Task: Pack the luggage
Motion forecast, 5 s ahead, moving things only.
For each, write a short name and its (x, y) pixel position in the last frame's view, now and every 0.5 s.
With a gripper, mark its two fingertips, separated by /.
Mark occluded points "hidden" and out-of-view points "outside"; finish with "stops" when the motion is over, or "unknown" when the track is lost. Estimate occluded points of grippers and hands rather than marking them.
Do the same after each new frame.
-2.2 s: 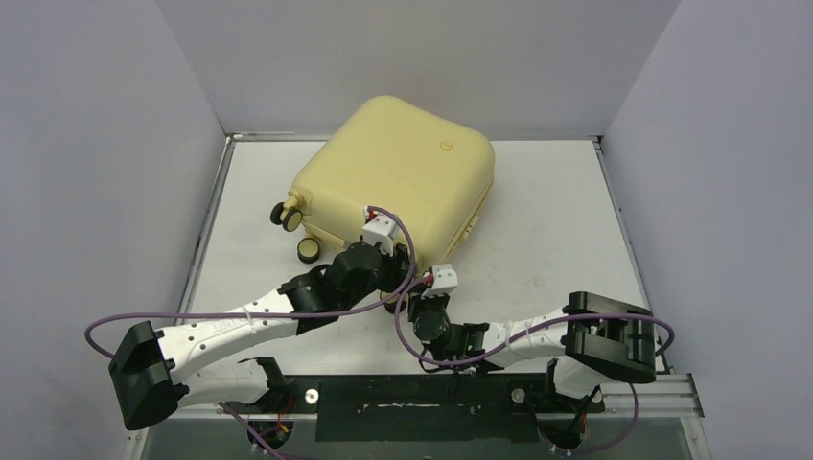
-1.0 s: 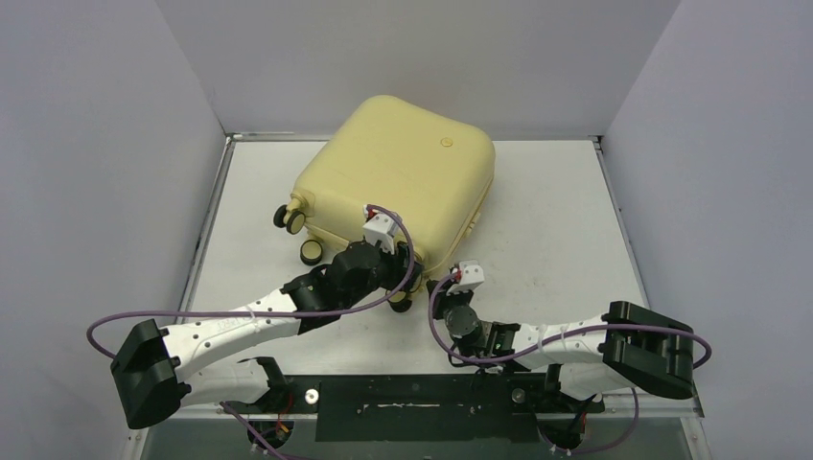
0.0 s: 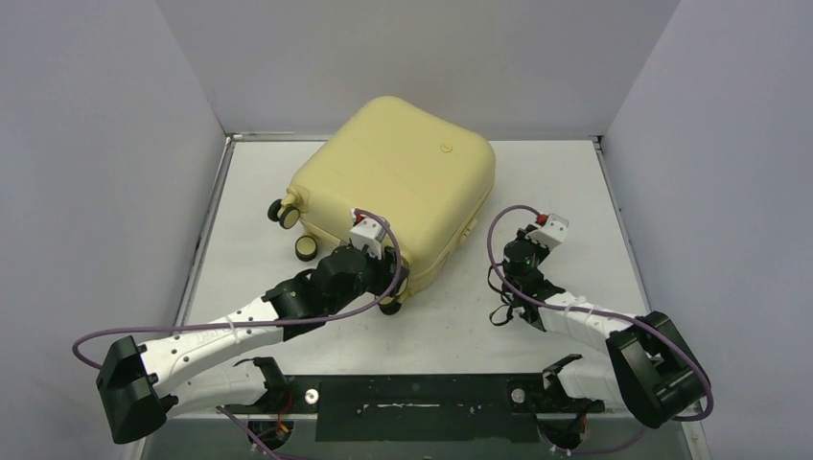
yellow hard-shell suitcase: (391, 193) (387, 195) (383, 197) (382, 197) (382, 197) (382, 197) (380, 196) (378, 197) stops
robot's left gripper: (391, 264)/(406, 269) (378, 267)/(393, 272) (365, 271)/(381, 277) (363, 271)/(379, 277) (363, 271)/(379, 277) (363, 271)/(380, 277) (364, 270)/(380, 275) (358, 272)/(375, 277) (351, 274)/(369, 279) stops
robot's right gripper: (524, 233)/(524, 233) (462, 237)/(482, 234) (426, 275)/(446, 266) (428, 270)/(444, 263) (430, 266)/(432, 265) (437, 262)/(437, 262) (481, 223)/(481, 223) (523, 204)/(523, 204) (479, 224)/(496, 222) (462, 232)/(477, 228) (461, 224)/(464, 223)

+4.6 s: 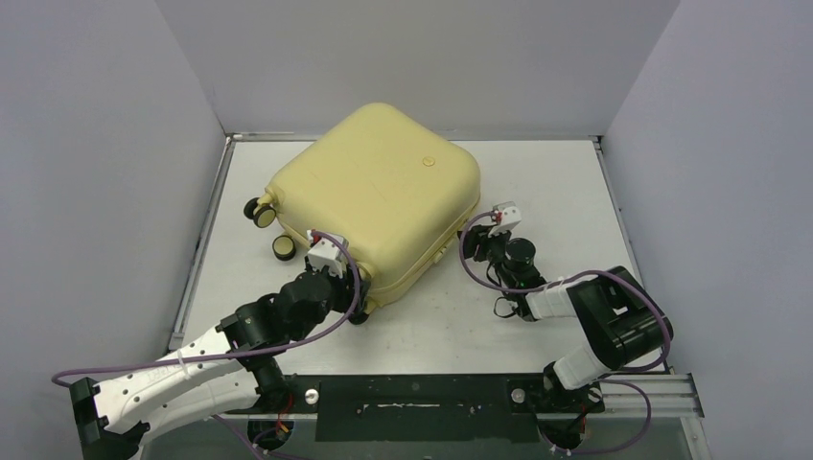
yellow hard-shell suitcase: (372, 200) (372, 200) (372, 200) (372, 200) (365, 200) (358, 202) (358, 202) (371, 198) (384, 194) (393, 192) (396, 196)
robot's left gripper: (347, 275)/(365, 280) (347, 275)/(365, 280) (347, 276)/(365, 280) (347, 276)/(365, 281) (349, 276)/(368, 280) (321, 274)/(358, 280) (299, 249)/(339, 241) (296, 238)/(330, 222) (304, 218)/(331, 203) (321, 175)/(348, 166) (288, 174)/(321, 161)
robot's right gripper: (459, 230)/(473, 226) (463, 221)/(464, 221) (474, 216)/(474, 216) (483, 201)/(483, 201) (473, 179)/(473, 179) (491, 161)/(520, 164) (433, 71)/(465, 75) (421, 131)/(448, 137) (441, 155)/(465, 163) (465, 196)/(489, 206) (469, 196)/(501, 207)

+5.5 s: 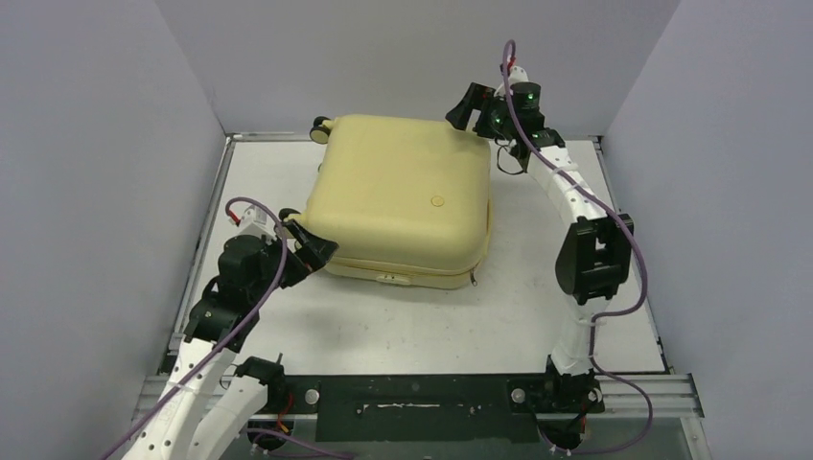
robot's left gripper: (310, 259)/(335, 243) (332, 262)/(356, 247) (347, 224)/(370, 212) (317, 196)/(344, 184) (299, 239)/(329, 232) (298, 258)/(327, 253) (310, 260)/(339, 263) (353, 281)/(374, 289) (352, 277)/(363, 280) (366, 288)/(367, 288) (354, 279)/(382, 293)
robot's right gripper: (447, 114)/(474, 120) (446, 131)/(470, 131) (481, 173)/(511, 178) (458, 219)/(490, 223) (468, 229)/(495, 226) (415, 273)/(432, 256) (442, 251)/(460, 249) (446, 248)/(468, 246) (445, 257)/(466, 252) stops

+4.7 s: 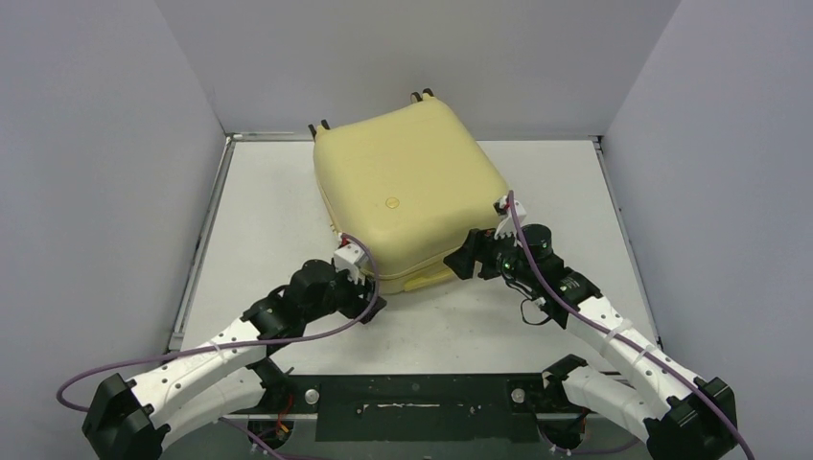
robot's left gripper: (368, 290)/(385, 300) (358, 284)/(380, 291) (375, 286)/(379, 287) (378, 286)/(378, 286) (377, 288)/(377, 288) (383, 294)/(383, 294) (400, 296)/(400, 296) (428, 282)/(428, 282) (441, 276)/(441, 276) (418, 287)/(418, 287) (440, 274)/(440, 274)
robot's right gripper: (446, 260)/(468, 255) (448, 262)/(471, 257) (447, 271)/(469, 266) (451, 265)/(472, 280) (455, 263)/(466, 278) (455, 264)/(457, 267) (455, 262)/(457, 266) (460, 256)/(462, 259) (472, 253)/(473, 256) (452, 264)/(455, 267) (453, 261)/(455, 265)

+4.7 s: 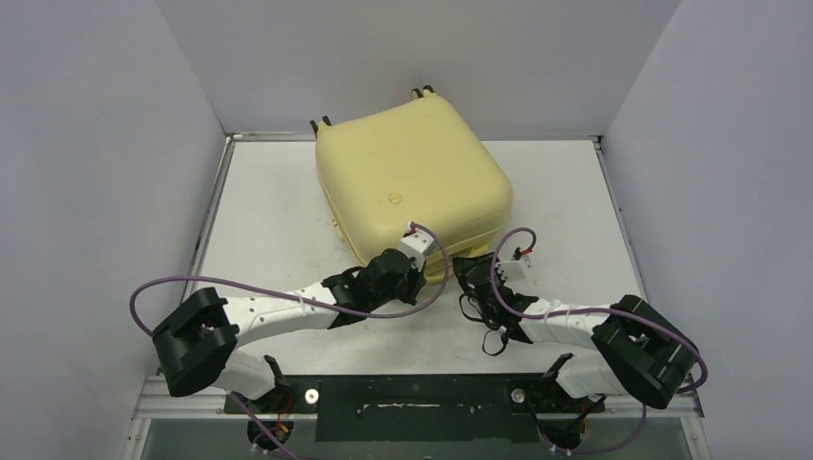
robot's left gripper: (427, 282)/(427, 282) (446, 271)/(446, 271) (455, 266)/(455, 266) (440, 270)/(460, 291) (400, 275)/(429, 292) (379, 307)/(404, 306) (385, 299)/(410, 296) (388, 294)/(408, 289) (392, 292)/(416, 285) (398, 284)/(422, 270) (419, 272)/(422, 269)
robot's right gripper: (452, 263)/(454, 267) (452, 261)/(454, 265) (453, 261)/(455, 264) (452, 278)/(458, 285) (448, 284)/(470, 284) (432, 283)/(452, 278) (430, 276)/(437, 275) (434, 277)/(436, 276) (438, 274)/(440, 273) (434, 271)/(436, 270) (453, 263)/(455, 263)

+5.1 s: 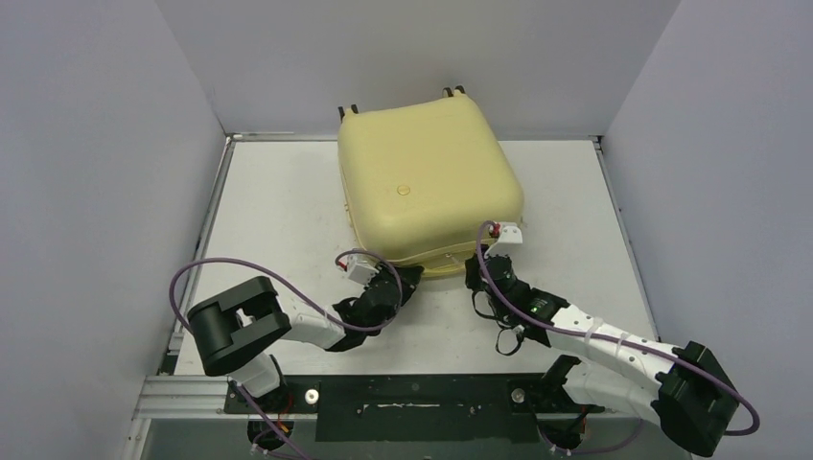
yellow hard-shell suitcase: (429, 186) (421, 187) (414, 189) (414, 189) (408, 185) (401, 180) (387, 175) stops
robot's left gripper: (415, 273)/(418, 269) (395, 272)/(399, 267) (371, 274)/(375, 270) (347, 278)/(349, 276) (347, 282)/(366, 266) (345, 294)/(358, 276) (350, 281)/(370, 261) (354, 271)/(373, 251) (361, 256)/(368, 250) (361, 255)/(365, 251) (357, 256)/(360, 252)
robot's right gripper: (467, 262)/(468, 262) (477, 265)/(484, 265) (467, 244)/(491, 242) (483, 248)/(507, 248) (453, 255)/(479, 254) (415, 264)/(442, 260) (389, 271)/(414, 265) (419, 266)/(446, 259) (464, 236)/(491, 234) (449, 254)/(472, 244) (452, 251)/(472, 241)

